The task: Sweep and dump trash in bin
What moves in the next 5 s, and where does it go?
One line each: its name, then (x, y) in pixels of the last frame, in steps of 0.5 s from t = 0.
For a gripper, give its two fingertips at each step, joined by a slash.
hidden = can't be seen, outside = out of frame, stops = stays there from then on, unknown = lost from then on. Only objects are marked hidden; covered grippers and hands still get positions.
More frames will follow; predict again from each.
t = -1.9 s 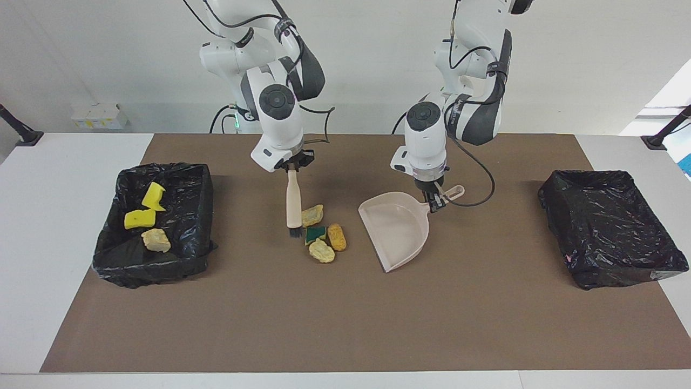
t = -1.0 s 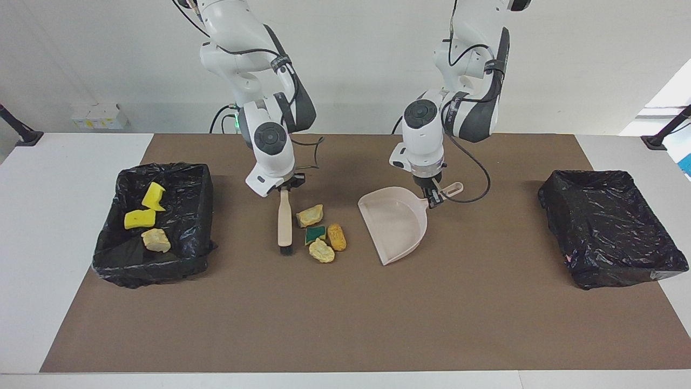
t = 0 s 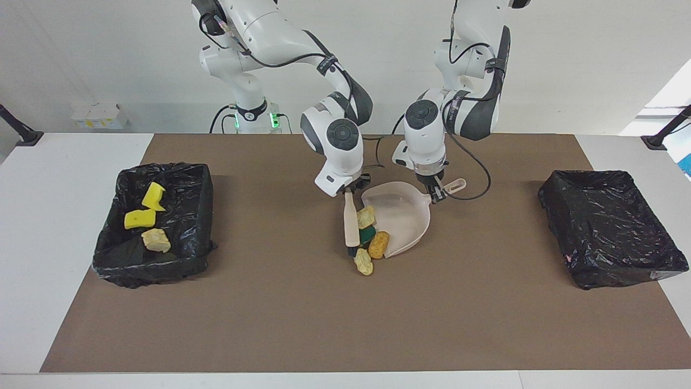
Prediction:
beige hand brush: (351, 220) (356, 219) (357, 218) (348, 221) (339, 230) (361, 239) (372, 223) (362, 203) (355, 189) (363, 173) (370, 168)
pale pink dustpan: (399, 216) (402, 216) (405, 216) (406, 217) (408, 219) (410, 220) (411, 220) (411, 220) (410, 220) (420, 221) (434, 221)
tan bread chunk: (366, 217) (386, 211) (399, 209) (400, 209) (401, 211) (402, 213) (404, 209) (405, 205) (402, 205) (414, 205) (427, 205)
green and yellow sponge: (366, 236) (380, 232) (389, 230) (391, 231) (394, 233) (400, 233) (409, 221) (417, 215) (415, 216) (425, 217) (439, 218)
orange nugget: (379, 244) (387, 245) (391, 246) (394, 247) (397, 249) (404, 248) (419, 239) (418, 236) (414, 236) (422, 238) (435, 239)
pale yellow food scrap: (364, 261) (366, 263) (368, 263) (370, 263) (370, 261) (382, 250) (398, 233) (399, 226) (396, 224) (405, 225) (418, 224)
robot's left gripper: (430, 195)/(435, 202) (434, 195)/(438, 202) (436, 195)/(441, 203) (437, 194)/(443, 202) (437, 194)/(443, 201) (439, 195)/(445, 202) (440, 195)/(446, 202) (442, 199)/(446, 206) (439, 202)/(443, 210) (454, 206)/(457, 214) (486, 206)/(490, 215)
robot's right gripper: (341, 193)/(349, 192) (361, 191)/(369, 191) (342, 191)/(350, 189) (314, 205)/(322, 202) (313, 232)/(321, 229) (336, 221)/(342, 218) (349, 200)/(355, 196) (337, 184)/(343, 180) (338, 160)/(345, 159) (357, 144)/(365, 143) (360, 145)/(367, 145)

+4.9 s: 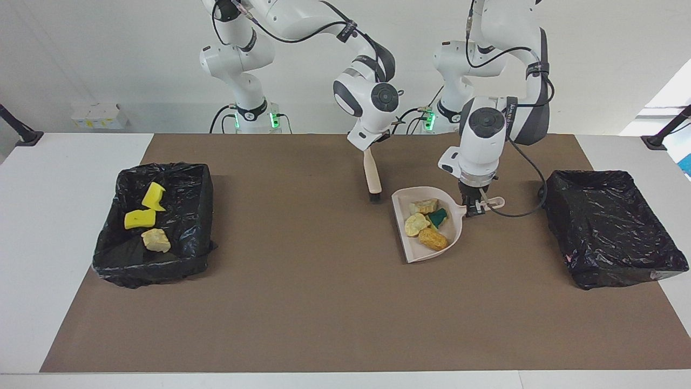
pale pink dustpan: (432, 221) (439, 221) (571, 206) (624, 200) (661, 194) (668, 191) (656, 189) (574, 204) (529, 214) (425, 230) (373, 239)
tan bread chunk: (425, 205) (432, 205) (554, 191) (606, 186) (619, 182) (595, 180) (588, 179) stops
green and yellow sponge: (437, 218) (444, 218) (575, 200) (632, 194) (658, 195) (648, 199) (643, 227) (642, 238) stops
orange nugget: (433, 239) (440, 239) (584, 223) (626, 221) (630, 234) (604, 245) stops
pale yellow food scrap: (416, 225) (423, 224) (558, 210) (588, 213) (602, 210) (601, 204) (609, 203) stops
robot's left gripper: (473, 207)/(476, 216) (553, 193)/(560, 201) (659, 172)/(669, 179) outside outside outside outside (619, 172)/(627, 181) (503, 185)/(513, 191) (414, 194)/(424, 197) (375, 199)/(385, 201)
robot's right gripper: (361, 145)/(368, 145) (355, 143)/(375, 142) (341, 144)/(370, 139) (300, 150)/(333, 145) (219, 163)/(257, 156) (187, 161)/(228, 157) (159, 161)/(201, 160) (153, 146)/(193, 146) (162, 139)/(199, 139) stops

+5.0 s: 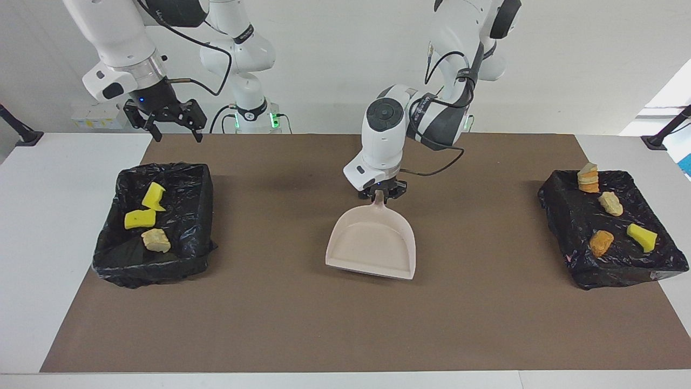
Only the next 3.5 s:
robot's left gripper: (374, 199)/(385, 201) (364, 213)/(374, 214) (362, 214)/(375, 216) (385, 202)/(417, 203) (449, 170)/(483, 172) (490, 130)/(527, 131) (516, 115)/(557, 118) (524, 118)/(565, 121)

